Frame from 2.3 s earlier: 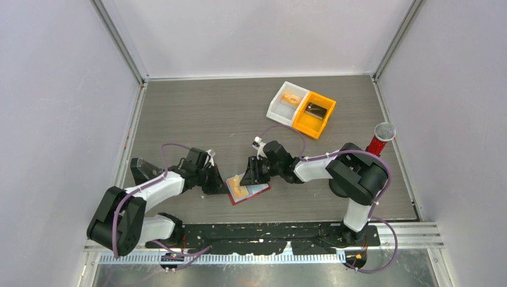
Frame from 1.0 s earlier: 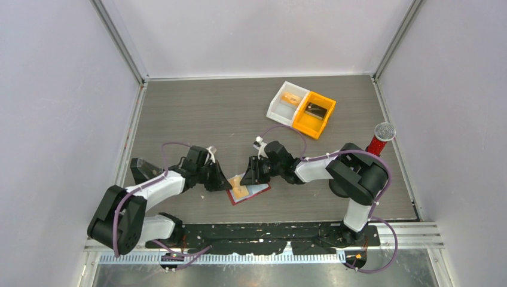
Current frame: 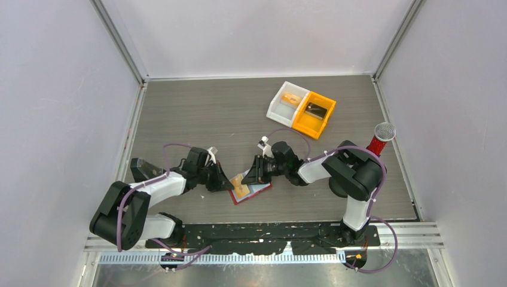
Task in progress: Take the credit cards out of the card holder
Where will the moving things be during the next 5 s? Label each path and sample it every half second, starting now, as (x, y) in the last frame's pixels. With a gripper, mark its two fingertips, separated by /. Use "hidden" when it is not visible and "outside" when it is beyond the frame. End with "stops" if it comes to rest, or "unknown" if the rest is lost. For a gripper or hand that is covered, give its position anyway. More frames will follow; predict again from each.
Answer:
orange credit card: (240, 186) (242, 185) (246, 183) (252, 172) (256, 169) (258, 174) (258, 173) (258, 158) (257, 146) (255, 137) (261, 115)
robot's left gripper: (233, 187)/(233, 187) (232, 188)/(233, 187) (232, 188)/(233, 187) (232, 187)/(233, 187) (236, 170)/(241, 169) (241, 169)/(245, 171) (247, 173)/(247, 173) (247, 162)/(247, 162) (246, 149)/(246, 149) (244, 150)/(246, 150) (234, 161)/(247, 161)
robot's right gripper: (242, 183)/(244, 183) (246, 181)/(247, 182) (248, 181)/(248, 181) (256, 175)/(257, 175) (262, 162)/(263, 162) (262, 171)/(262, 170) (260, 172)/(260, 171) (265, 158)/(274, 154) (264, 152)/(269, 152) (265, 148)/(265, 148) (262, 117)/(263, 117)

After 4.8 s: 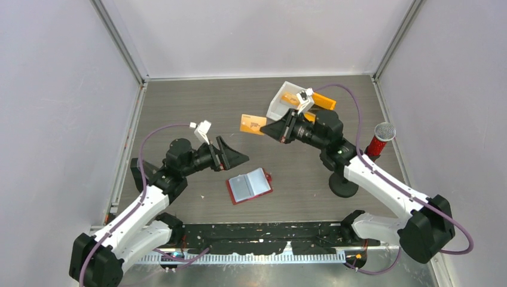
orange credit card: (253, 124) (275, 100) (287, 97) (291, 97) (292, 95) (292, 96) stops
robot's left gripper: (237, 158)/(248, 157) (227, 166)/(242, 169) (223, 178)/(239, 181) (220, 179)/(237, 183) (220, 179)/(236, 183) (220, 179)/(236, 183) (220, 179)/(236, 183) (218, 178)/(235, 182) (216, 179)/(234, 183) (210, 179)/(229, 182) (211, 186)/(229, 186)
robot's right gripper: (262, 129)/(262, 128) (277, 101)/(277, 101) (286, 95)/(287, 95) (291, 94)/(292, 94) (292, 93)/(293, 94) (291, 94)/(293, 95) (293, 94)/(297, 96) (295, 93)/(299, 95) (298, 90)/(302, 93) (289, 90)/(294, 92) (266, 111)/(272, 110)

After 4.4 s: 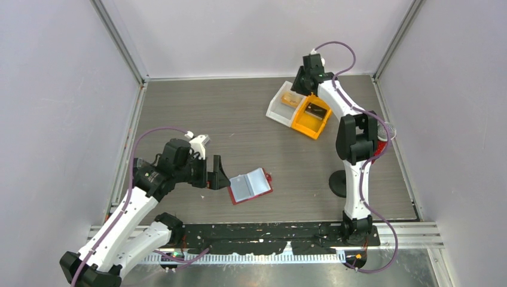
robot's left gripper: (211, 180)/(230, 182) (211, 184)/(229, 185) (207, 182)/(225, 181) (195, 172)/(215, 172) (192, 172)/(213, 173) (191, 174)/(213, 173) (198, 182)/(219, 181) (206, 187)/(223, 185) (213, 188)/(224, 186) (225, 185)/(228, 185) (239, 181)/(242, 181)
robot's right gripper: (291, 90)/(296, 92) (269, 105)/(275, 106) (245, 168)/(259, 163) (235, 184)/(253, 177) (231, 190)/(248, 181) (234, 190)/(246, 184) (231, 191)/(242, 186) (232, 189)/(242, 186) (235, 187)/(242, 186) (235, 187)/(242, 186) (239, 182)/(248, 181)

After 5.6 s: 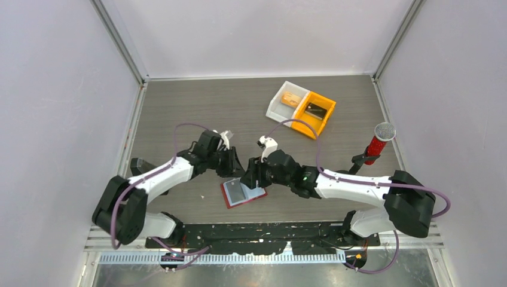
robot's left gripper: (241, 175)/(246, 174) (195, 168)/(216, 164) (191, 175)/(212, 170) (193, 179)/(214, 176) (198, 182)/(218, 178) (197, 182)/(216, 178) (200, 183)/(216, 179) (212, 184)/(221, 182) (220, 184)/(225, 183) (229, 180)/(231, 180) (236, 181)/(238, 180)
robot's right gripper: (241, 180)/(252, 176) (231, 188)/(244, 183) (228, 191)/(243, 185) (229, 190)/(242, 184) (229, 189)/(243, 183) (230, 190)/(246, 182) (231, 189)/(244, 183) (232, 188)/(245, 183) (235, 186)/(247, 183) stops

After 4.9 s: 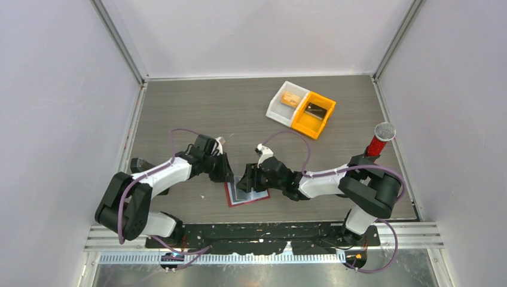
robot's left gripper: (235, 180)/(236, 180) (244, 184)/(246, 183) (243, 180)/(245, 180) (235, 185)/(239, 184) (237, 185)/(242, 184) (239, 185)/(245, 183) (240, 184)/(246, 183) (243, 184)/(248, 183) (245, 185)/(248, 184) stops
robot's right gripper: (237, 186)/(247, 184) (245, 181)/(258, 178) (252, 176)/(262, 174) (245, 184)/(252, 182) (250, 185)/(256, 183) (252, 185)/(259, 184) stops

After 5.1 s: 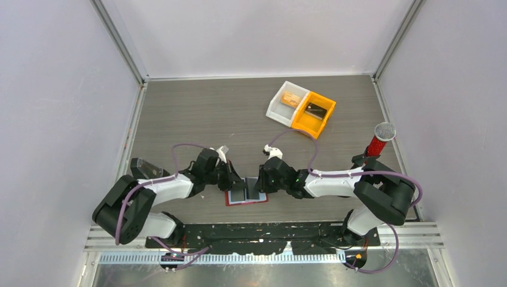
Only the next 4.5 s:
black credit card: (252, 189) (246, 189) (241, 184) (238, 179) (240, 177) (243, 175) (248, 171) (253, 165) (259, 146) (267, 124)
robot's left gripper: (246, 185)/(247, 185) (240, 186)/(241, 186) (236, 184)/(236, 184) (233, 176)/(233, 176) (235, 175)/(235, 175) (235, 173)/(237, 172) (224, 167)/(234, 166) (230, 168)/(238, 170) (234, 170)/(242, 173) (230, 174)/(238, 178)
robot's right gripper: (256, 186)/(260, 186) (256, 186)/(260, 186) (257, 177)/(262, 174) (252, 184)/(256, 174) (245, 195)/(248, 181) (246, 180)/(247, 180) (255, 166)/(256, 166) (260, 171)/(261, 170) (260, 144)/(261, 144) (271, 126)/(271, 126)

